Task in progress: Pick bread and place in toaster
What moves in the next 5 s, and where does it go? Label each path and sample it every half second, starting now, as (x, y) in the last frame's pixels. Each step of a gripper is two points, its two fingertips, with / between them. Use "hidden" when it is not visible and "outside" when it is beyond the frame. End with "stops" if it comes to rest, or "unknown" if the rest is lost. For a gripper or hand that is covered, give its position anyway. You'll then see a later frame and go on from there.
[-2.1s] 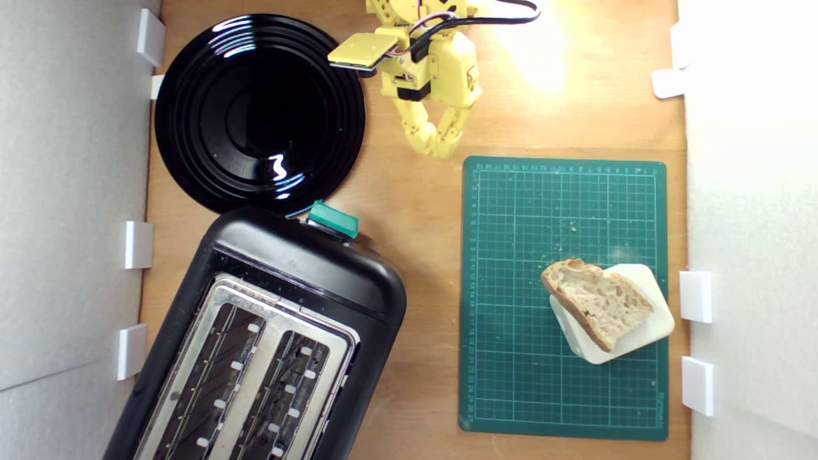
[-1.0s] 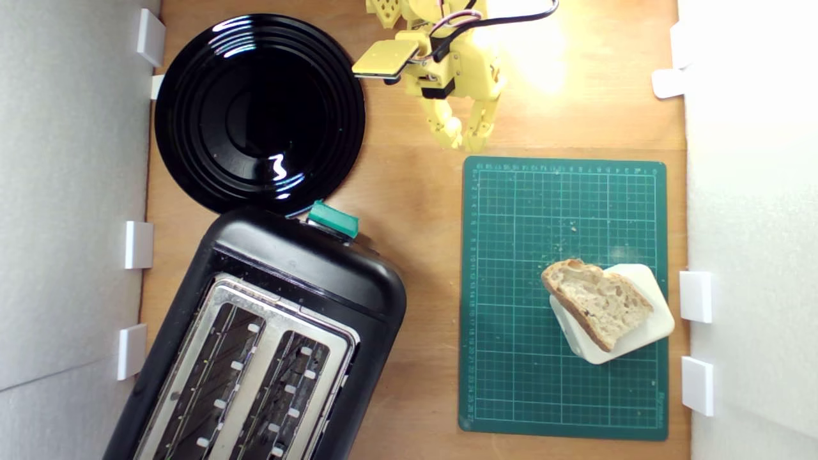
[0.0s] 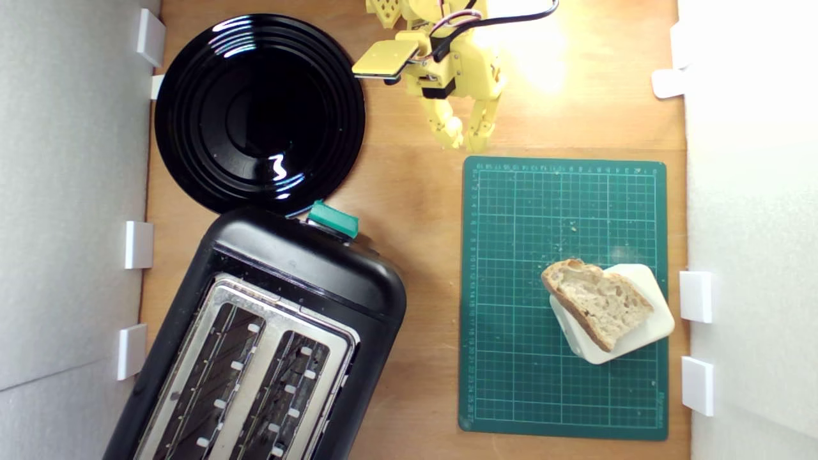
robot's right gripper: (478, 163)/(461, 154) (474, 157)/(463, 152) (474, 157)/(464, 152) (478, 178)/(469, 173) (482, 199)/(475, 194) (481, 198)/(473, 193) (478, 199)/(469, 194) (476, 205)/(468, 201) (499, 209)/(490, 207) (510, 199)/(502, 198) (510, 226)/(499, 224)

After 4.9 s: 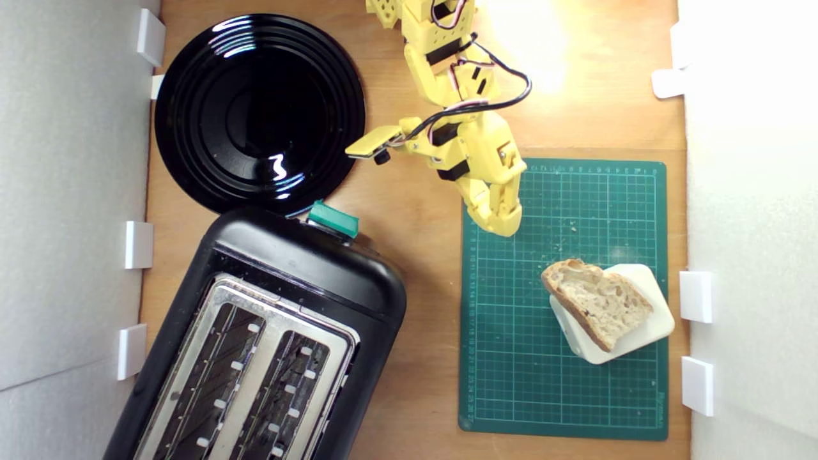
slice of bread: (598, 303) (598, 303) (598, 303) (598, 303) (598, 303) (598, 303) (598, 303) (598, 303) (601, 308) (603, 313) (609, 323)
robot's right gripper: (509, 217)/(501, 216) (521, 244)/(505, 241) (546, 237)/(525, 238) (565, 240)/(530, 242) (573, 250)/(542, 249) (579, 266)/(548, 265) (586, 273)/(555, 272) (595, 277)/(561, 278) (584, 272)/(564, 273) (579, 270)/(565, 271) (585, 284)/(569, 283)

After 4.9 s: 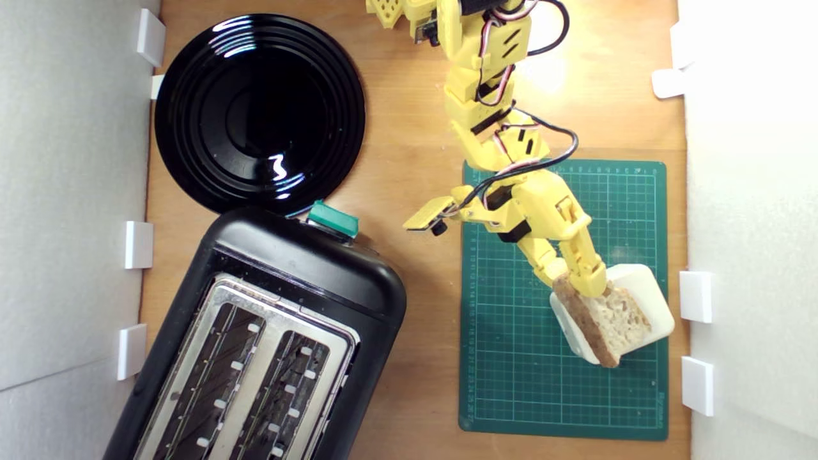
slice of bread: (603, 317) (630, 345) (619, 342) (532, 341) (447, 326) (363, 292) (279, 258) (230, 273) (214, 291) (214, 304) (210, 316)
robot's right gripper: (582, 277)/(567, 278) (608, 311)/(589, 311) (603, 317)/(574, 320) (512, 316)/(471, 311) (461, 270)/(407, 257) (337, 210)/(298, 187) (282, 214)/(248, 187) (244, 232)/(213, 201) (226, 259)/(196, 226) (233, 274)/(204, 242) (225, 299)/(196, 268)

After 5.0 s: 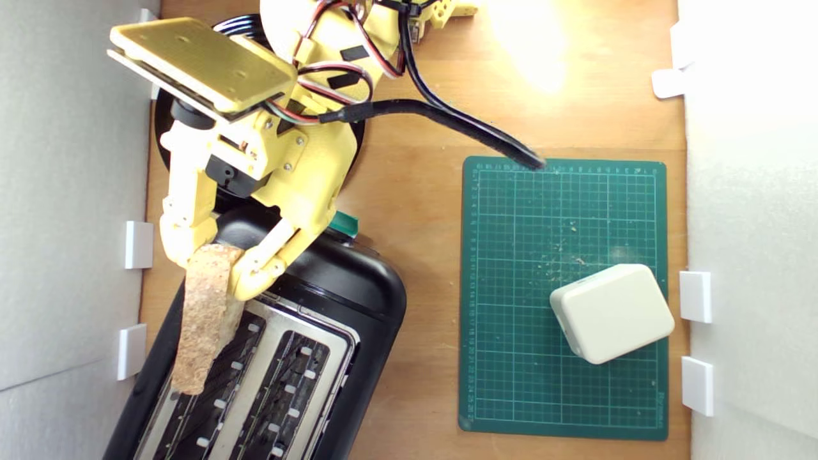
slice of bread: (210, 316) (208, 331) (215, 355) (217, 354) stops
robot's right gripper: (225, 299)/(196, 268) (226, 315)/(199, 285) (233, 341)/(207, 313) (239, 350)/(208, 316) (263, 370)/(205, 312) (407, 296)/(307, 253) (497, 184)/(443, 180) (449, 180)/(435, 169) (432, 147)/(427, 143) (426, 141)/(421, 137) (424, 144)/(419, 140)

